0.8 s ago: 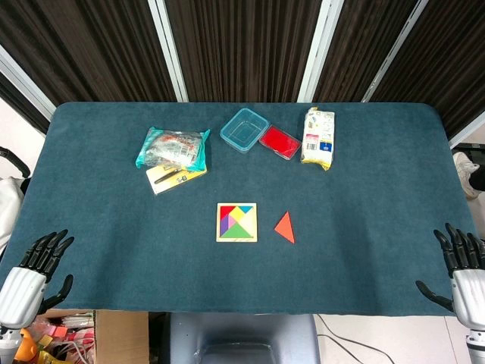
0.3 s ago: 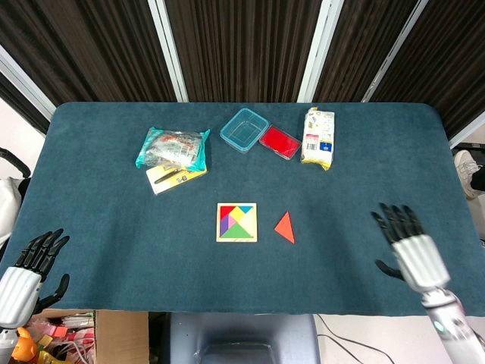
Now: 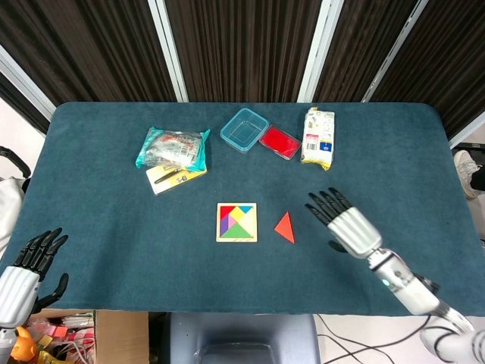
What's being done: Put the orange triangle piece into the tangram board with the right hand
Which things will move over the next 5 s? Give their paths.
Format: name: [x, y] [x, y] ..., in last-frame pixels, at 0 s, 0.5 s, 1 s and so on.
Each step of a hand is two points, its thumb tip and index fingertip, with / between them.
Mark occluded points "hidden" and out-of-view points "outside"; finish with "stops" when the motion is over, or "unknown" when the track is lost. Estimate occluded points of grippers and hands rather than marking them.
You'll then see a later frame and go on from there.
orange triangle piece: [286, 227] [286, 227] [286, 227] [287, 229] [287, 229] [274, 216] [254, 210] [247, 214] [247, 218] [247, 221] [247, 223]
right robot hand: [330, 243]/[305, 205] [311, 238]/[287, 215] [298, 234]/[278, 217] [292, 233]/[276, 219] [291, 231]/[277, 218] [278, 219]/[264, 204] [258, 213]/[244, 197] [250, 217]/[236, 201] [249, 220]/[234, 205] [248, 222]/[234, 209] [248, 225]/[233, 212]

